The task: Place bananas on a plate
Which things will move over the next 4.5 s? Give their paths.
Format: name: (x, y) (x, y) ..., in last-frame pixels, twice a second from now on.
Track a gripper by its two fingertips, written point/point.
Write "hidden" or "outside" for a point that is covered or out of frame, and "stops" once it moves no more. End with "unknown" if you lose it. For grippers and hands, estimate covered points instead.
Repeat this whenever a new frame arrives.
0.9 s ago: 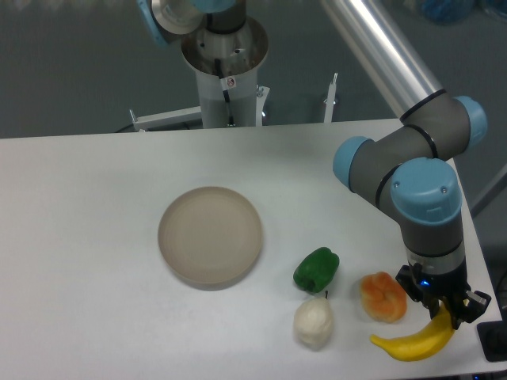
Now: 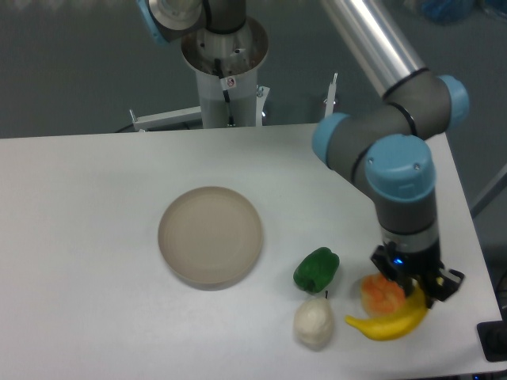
yellow banana: (403, 315) (322, 274) (247, 252) (204, 238) (203, 237) (205, 239) (209, 239) stops
gripper: (430, 304)/(416, 298) (346, 256)/(334, 252) (247, 233)/(237, 230) (216, 226)/(207, 223) (217, 229)/(208, 226) (219, 230)/(210, 226) (226, 233)/(208, 226) (254, 229)/(214, 218) (318, 237)/(272, 231) (375, 250)/(326, 240)

